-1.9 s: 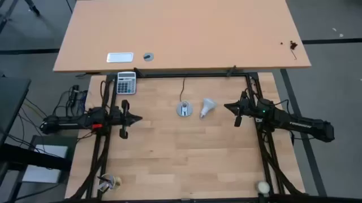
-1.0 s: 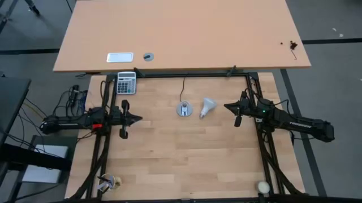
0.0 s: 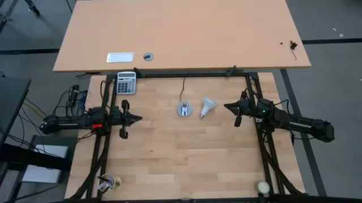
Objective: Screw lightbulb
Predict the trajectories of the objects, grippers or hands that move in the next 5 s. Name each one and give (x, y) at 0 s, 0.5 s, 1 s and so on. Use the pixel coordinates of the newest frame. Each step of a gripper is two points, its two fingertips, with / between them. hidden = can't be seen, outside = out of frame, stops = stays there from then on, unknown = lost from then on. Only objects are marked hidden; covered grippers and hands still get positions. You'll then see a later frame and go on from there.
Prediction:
robot's left gripper: (142, 119)/(142, 119) (142, 119)/(142, 119) (141, 117)/(141, 117) (139, 117)/(139, 119) (152, 115)/(152, 118) (173, 111)/(173, 116) (199, 113)/(200, 120) (208, 109)/(211, 115) (203, 102)/(207, 107) stops

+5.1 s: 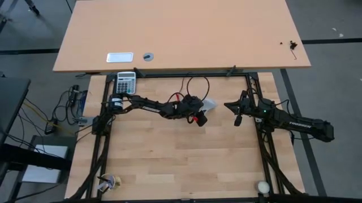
robot's left gripper: (202, 105)/(206, 109) (207, 109)/(210, 114) (203, 113)/(206, 118) (191, 102)/(195, 107) (191, 98)/(195, 102) (202, 104)/(206, 108) (202, 104)/(207, 109) (201, 105)/(207, 111) (202, 106)/(207, 112) (201, 106)/(207, 112) (200, 108)/(205, 114)

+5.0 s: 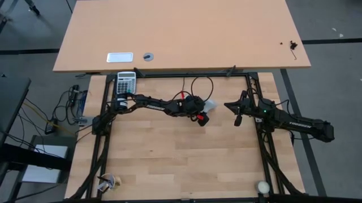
white light bulb: (208, 107) (208, 105) (209, 105) (211, 103) (214, 101) (216, 95) (214, 82) (222, 85) stops
robot's left gripper: (200, 108)/(205, 114) (197, 110)/(199, 116) (199, 111)/(200, 115) (201, 112)/(203, 115) (203, 104)/(204, 108) (202, 98)/(203, 101) (199, 87)/(200, 91) (205, 87)/(206, 92) stops
robot's right gripper: (224, 104)/(224, 104) (224, 104)/(224, 104) (224, 104)/(224, 104) (224, 104)/(224, 104) (225, 102)/(225, 101) (230, 97)/(230, 96) (230, 107)/(230, 107) (225, 106)/(224, 103) (215, 103)/(213, 93) (210, 110)/(209, 97) (216, 101)/(216, 88)

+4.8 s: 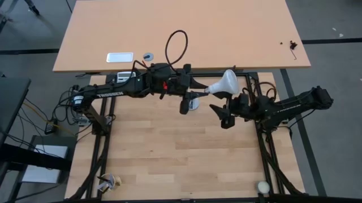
white light bulb: (225, 84) (221, 84) (221, 89) (223, 91) (220, 87) (213, 86) (204, 89) (197, 90) (193, 91) (189, 97) (188, 103)
round lamp socket with cord: (191, 103) (191, 103) (191, 103) (191, 103) (191, 103) (191, 103) (191, 103) (191, 103) (191, 103) (189, 108) (187, 113)
robot's left gripper: (207, 87)/(207, 92) (205, 90)/(205, 95) (206, 95)/(205, 100) (206, 96)/(205, 101) (194, 96)/(194, 102) (194, 101)/(194, 106) (184, 101)/(185, 105) (177, 101)/(178, 102) stops
robot's right gripper: (211, 103)/(212, 91) (219, 98)/(220, 85) (215, 95)/(215, 83) (212, 96)/(212, 87) (211, 90)/(212, 83) (204, 90)/(206, 84) (197, 95)/(199, 89) (190, 94)/(193, 89) (187, 94)/(190, 89) (183, 104)/(185, 99) (183, 109)/(185, 104)

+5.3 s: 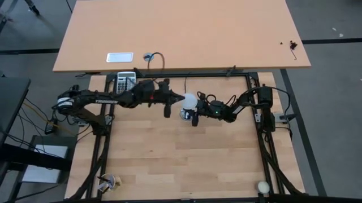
robot's right gripper: (183, 109)/(185, 104) (183, 109)/(185, 104) (182, 111)/(185, 104) (187, 113)/(190, 105) (196, 112)/(198, 105) (198, 103)/(199, 103) (191, 100)/(192, 100) (192, 103)/(192, 103) stops

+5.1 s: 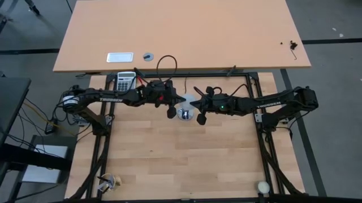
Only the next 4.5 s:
robot's right gripper: (190, 104)/(191, 104) (188, 97)/(188, 97) (185, 100)/(185, 99) (185, 100)/(185, 100) (187, 97)/(187, 97) (196, 95)/(196, 94) (194, 99)/(194, 99) (193, 105)/(193, 105) (192, 107)/(192, 106) (196, 108)/(197, 107)

